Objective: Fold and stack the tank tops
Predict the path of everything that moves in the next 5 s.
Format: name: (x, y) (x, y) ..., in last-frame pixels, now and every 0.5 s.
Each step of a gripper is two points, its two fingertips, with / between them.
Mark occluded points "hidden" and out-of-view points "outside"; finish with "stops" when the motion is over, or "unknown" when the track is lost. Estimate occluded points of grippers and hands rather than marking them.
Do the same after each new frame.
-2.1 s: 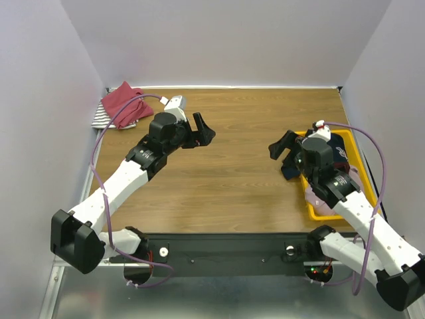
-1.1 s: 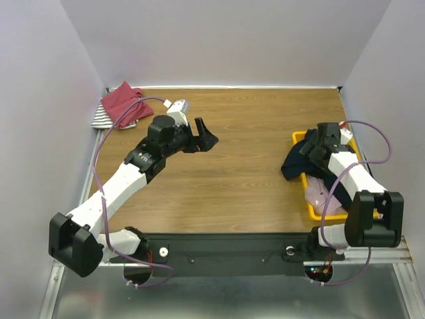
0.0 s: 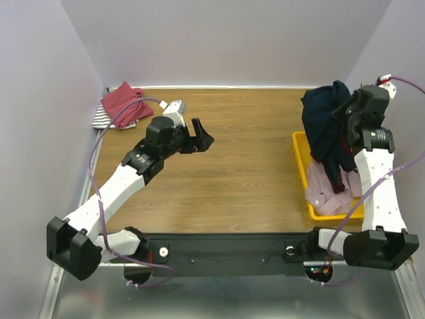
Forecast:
navy tank top with maroon trim: (327, 131) (238, 155) (213, 162) (217, 161) (218, 153) (220, 148) (231, 132) (267, 122) (237, 152) stops
robot's left gripper: (193, 140)/(213, 139) (175, 134)/(195, 128) (182, 162)/(199, 155) (194, 169)/(210, 165) (184, 148)/(184, 148) (181, 145)/(182, 144) (188, 127)/(189, 127) (235, 135)/(236, 135) (182, 165)/(189, 161) (194, 174)/(201, 170) (201, 196)/(208, 191)
robot's right gripper: (335, 106)/(338, 108) (226, 130)/(233, 130) (233, 150)/(251, 151) (245, 167)/(257, 168) (279, 129)/(279, 129) (270, 99)/(270, 99) (292, 66)/(292, 66) (325, 25)/(325, 25) (240, 81)/(244, 81) (247, 89)/(264, 92) (235, 159)/(241, 159)

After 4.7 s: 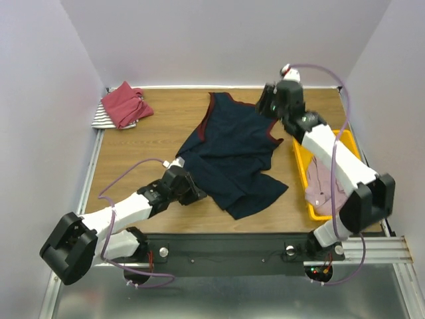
robot's left gripper: (201, 196)/(206, 194) (185, 178)/(192, 171) (183, 169)/(187, 166) (187, 155)/(189, 153) (185, 150)/(193, 144) (160, 150)/(170, 140) (160, 184)/(168, 176) (175, 197)/(182, 191) (183, 207)/(191, 201) (186, 210)/(191, 207) (191, 210)/(197, 206)
robot's right gripper: (254, 106)/(264, 107) (221, 182)/(226, 180) (214, 207)/(220, 202) (219, 205)/(225, 200) (214, 197)/(215, 197) (191, 194)/(191, 193) (188, 199)/(198, 193) (211, 193)/(214, 192) (219, 186)/(220, 186) (222, 183)/(222, 183) (223, 182)/(223, 182)

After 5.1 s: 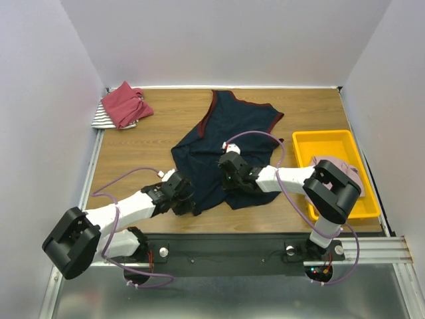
navy tank top with maroon trim: (230, 154) (221, 152) (216, 150) (216, 150) (216, 150) (216, 150) (217, 150) (218, 131) (212, 132) (211, 117) (208, 64)
robot's left gripper: (194, 209)/(195, 208) (161, 166)/(161, 166) (141, 160)/(141, 160) (145, 162)/(145, 162) (146, 162)/(146, 162) (147, 163)/(147, 163) (150, 162)/(150, 162) (142, 103)/(142, 103) (109, 69)/(109, 69) (150, 40)/(150, 40) outside
robot's right gripper: (223, 182)/(223, 182) (228, 173)/(243, 172) (257, 199)/(269, 201) (251, 201)/(262, 203) (251, 203)/(256, 204) (246, 204)/(254, 205) (254, 203)/(254, 203) (285, 81)/(285, 81) (326, 56)/(326, 56) (277, 31)/(277, 31) (287, 15)/(287, 15)

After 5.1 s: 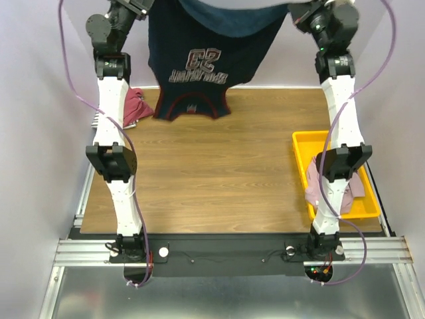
navy tank top with maroon trim: (207, 53) (217, 87) (221, 124) (221, 139) (223, 145) (224, 149) (224, 153) stops
robot's left gripper: outside (158, 46)/(158, 46) (172, 147)/(172, 147) (169, 180)/(169, 180) (164, 187)/(164, 187) (161, 194)/(161, 194) (157, 187)/(163, 182) (163, 143)/(169, 139) (165, 125)/(171, 122) (166, 124)/(167, 123) (162, 124)/(162, 124)
robot's right gripper: (293, 1)/(293, 1) (294, 50)/(294, 50) (277, 155)/(277, 155) (280, 188)/(280, 188) (287, 182)/(287, 182) (294, 190)/(294, 190) (289, 179)/(301, 186) (215, 181)/(228, 181) (169, 195)/(179, 192) (173, 208)/(182, 204) (195, 218)/(203, 214)

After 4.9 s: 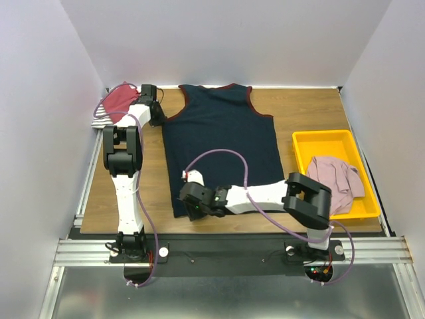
navy tank top with maroon trim: (223, 152) (221, 152) (221, 152) (221, 152) (221, 152) (223, 154) (223, 154) (222, 154) (214, 155) (201, 157) (204, 157)
robot's left gripper: (162, 124)/(162, 124) (158, 123)/(163, 121) (145, 111)/(151, 107) (147, 118)/(153, 114) (148, 117)/(153, 113) (152, 128)/(158, 124) (159, 134)/(164, 130) (161, 132)/(164, 130) (158, 130)/(158, 130) (139, 121)/(139, 121) (165, 112)/(165, 112)
robot's right gripper: (190, 215)/(198, 211) (184, 218)/(191, 214) (161, 210)/(167, 207) (159, 211)/(167, 207) (167, 211)/(168, 210) (186, 216)/(186, 216) (183, 218)/(183, 218) (179, 217)/(179, 217) (169, 217)/(169, 217) (155, 222)/(155, 222) (184, 213)/(184, 213)

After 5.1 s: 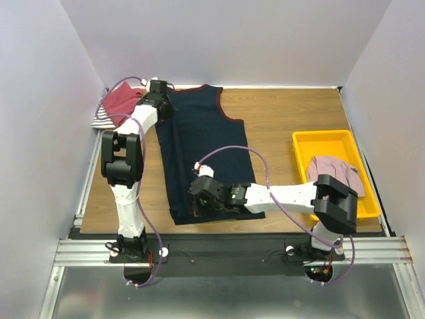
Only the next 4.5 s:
robot's left gripper: (171, 114)/(171, 114) (186, 118)/(186, 118) (174, 120)/(177, 119) (169, 153)/(170, 152) (171, 154)/(172, 154) (173, 153)/(174, 152) stops
robot's right gripper: (189, 213)/(189, 213) (203, 217)/(205, 217) (196, 206)/(206, 205) (178, 207)/(187, 203) (169, 213)/(178, 206) (175, 213)/(175, 213) (185, 217)/(185, 217) (188, 236)/(191, 233) (166, 213)/(173, 206) (170, 213)/(177, 205)

